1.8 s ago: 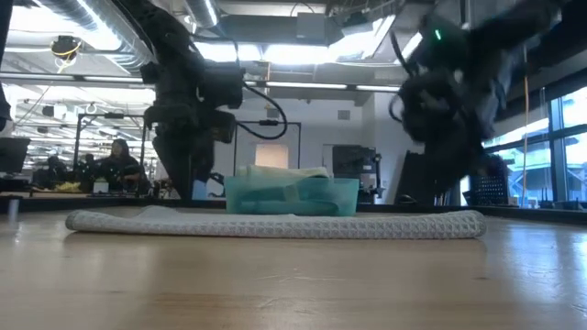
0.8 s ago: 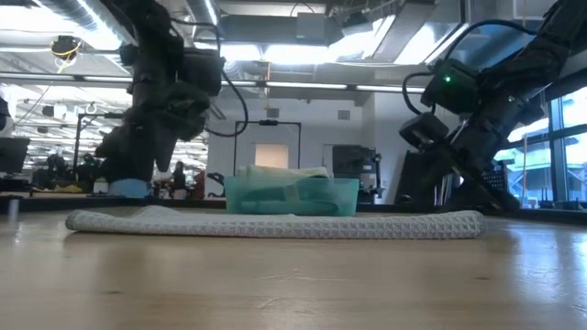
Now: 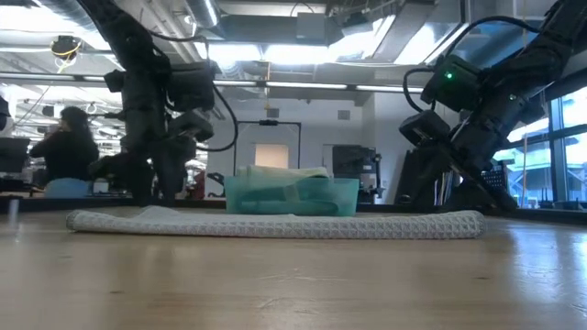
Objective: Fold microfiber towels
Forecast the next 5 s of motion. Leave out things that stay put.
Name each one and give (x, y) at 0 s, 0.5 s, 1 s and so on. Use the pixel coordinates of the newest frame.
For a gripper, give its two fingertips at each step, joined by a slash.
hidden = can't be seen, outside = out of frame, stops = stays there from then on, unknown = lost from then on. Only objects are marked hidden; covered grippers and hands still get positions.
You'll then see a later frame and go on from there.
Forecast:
gray waffle towel: (280, 223) (280, 223) (280, 223) (284, 223) (285, 221) (286, 218) (286, 216) (278, 209) (278, 216) (277, 221) (277, 221)
robot's left gripper: (153, 210)/(172, 201) (164, 209)/(183, 200) (161, 217)/(180, 208) (180, 212)/(194, 205) (192, 205)/(193, 204) (193, 205)/(193, 205) (196, 175)/(196, 175) (162, 182)/(162, 182) (170, 196)/(171, 196) (164, 200)/(169, 197) (160, 158)/(163, 155)
robot's right gripper: (408, 202)/(431, 223) (409, 202)/(431, 223) (408, 202)/(430, 223) (405, 201)/(428, 222) (400, 211)/(418, 227) (401, 206)/(410, 215) (393, 177)/(394, 178) (394, 181)/(395, 182) (400, 193)/(401, 195) (395, 182)/(406, 198) (455, 154)/(457, 177)

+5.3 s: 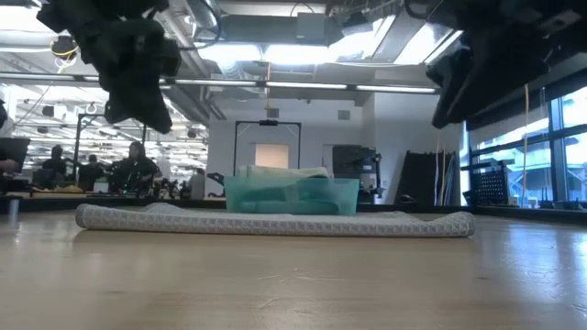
gray waffle towel: (277, 222) (277, 222) (277, 222) (277, 222) (277, 222) (274, 222) (279, 221) (288, 217) (290, 216) (289, 213) (288, 209)
robot's left gripper: (168, 133)/(170, 128) (137, 138)/(133, 133) (100, 139)/(66, 132) (107, 224)/(61, 234) (119, 216)/(83, 223) (99, 221)/(78, 224) (82, 213)/(82, 213) (186, 144)/(186, 144) (187, 143)/(187, 143) (209, 122)/(209, 122) (207, 120)/(206, 118)
robot's right gripper: (449, 122)/(435, 126) (471, 198)/(449, 195) (366, 117)/(359, 123) (276, 104)/(283, 118) (261, 102)/(273, 118) (254, 107)/(266, 125) (237, 88)/(251, 110) (196, 83)/(216, 109) (191, 136)/(213, 154) (187, 146)/(206, 159) (216, 179)/(217, 180)

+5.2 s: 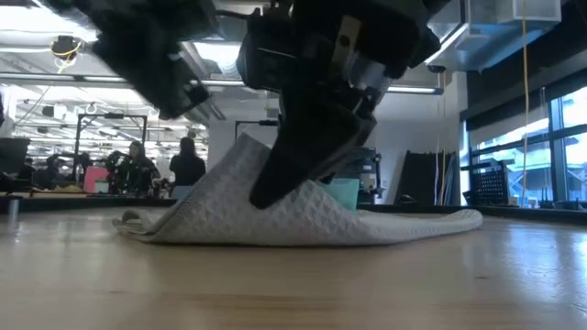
gray waffle towel: (288, 207) (278, 194) (273, 181) (270, 172) (269, 170) (268, 170) (265, 172) (272, 172) (319, 166) (368, 168) (415, 182)
robot's left gripper: (185, 116)/(179, 109) (110, 156)/(58, 140) (170, 134)/(111, 116) (183, 170)/(135, 158) (134, 218)/(77, 221) (145, 216)/(106, 221) (107, 223)/(85, 225) (89, 225)/(89, 225) (164, 158)/(164, 158) (267, 131)/(267, 131) (324, 140)/(324, 140)
robot's right gripper: (257, 205)/(257, 205) (247, 159)/(248, 160) (242, 130)/(242, 131) (246, 113)/(246, 115) (250, 104)/(251, 105) (249, 105)/(250, 107) (250, 107)/(251, 108) (253, 100)/(253, 102) (312, 69)/(313, 71) (402, 115)/(402, 116) (451, 136)/(452, 136)

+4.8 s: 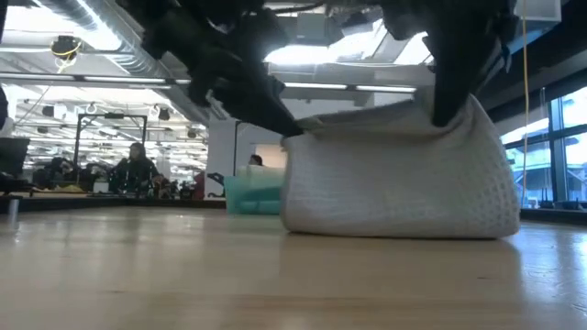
gray waffle towel: (400, 176) (428, 188) (425, 194) (418, 207) (411, 213) (409, 216) (408, 218) (408, 218) (409, 218) (414, 220) (427, 216)
robot's left gripper: (297, 136)/(297, 136) (353, 153)/(353, 153) (337, 165)/(337, 165) (329, 190)/(329, 190) (320, 198)/(320, 198) (307, 200)/(307, 203) (326, 149)/(325, 146) (340, 135)/(336, 130) (365, 182)/(359, 191) (340, 231)/(334, 242) (337, 221)/(336, 222)
robot's right gripper: (437, 124)/(437, 124) (460, 147)/(460, 147) (451, 164)/(451, 164) (442, 194)/(443, 194) (432, 199)/(435, 200) (447, 204)/(453, 204) (476, 155)/(467, 172) (511, 165)/(488, 176) (517, 224)/(481, 213) (522, 247)/(495, 237) (532, 230)/(527, 230)

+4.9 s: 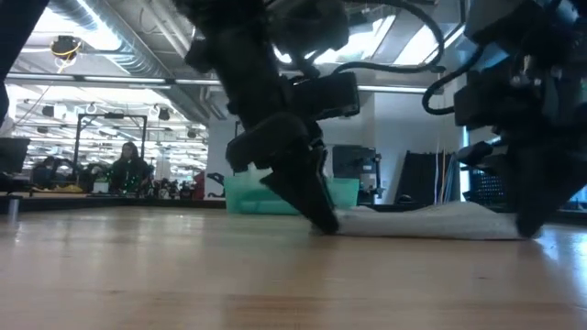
gray waffle towel: (425, 222) (435, 191) (435, 177) (443, 177) (454, 182) (458, 201) (461, 217) (463, 220) stops
robot's left gripper: (333, 231)/(331, 235) (330, 180)/(330, 180) (329, 171)/(329, 171) (323, 134)/(323, 134) (322, 123)/(321, 122) (353, 151)/(353, 150) (345, 202)/(345, 202) (346, 201)/(345, 197) (329, 165)/(330, 158) (291, 76)/(296, 61) (276, 43)/(286, 23)
robot's right gripper: (518, 238)/(515, 238) (546, 159)/(541, 161) (530, 153)/(527, 154) (555, 109)/(551, 112) (576, 107)/(571, 111) outside (578, 189)/(570, 192) outside/(565, 197) outside/(579, 180) (504, 83)/(508, 117) (484, 78)/(499, 119)

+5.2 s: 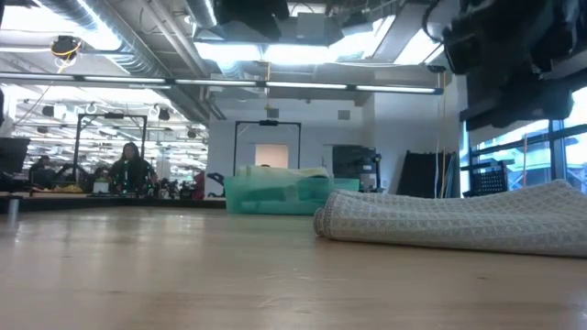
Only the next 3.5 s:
gray waffle towel: (463, 221) (463, 221) (463, 221) (463, 221) (463, 221) (455, 221) (439, 221) (422, 219)
robot's left gripper: (278, 39)/(285, 21) (292, 49)/(293, 34) (262, 69)/(262, 55) (235, 50)/(245, 31) (212, 22)/outside (203, 20)/outside (191, 9)/outside outside
robot's right gripper: (480, 85)/(492, 124) (459, 93)/(489, 128) (481, 103)/(492, 139) (501, 146)/(489, 189) (505, 202)/(488, 242) (485, 217)/(466, 259) (455, 247)/(442, 271) (434, 274)/(432, 276)

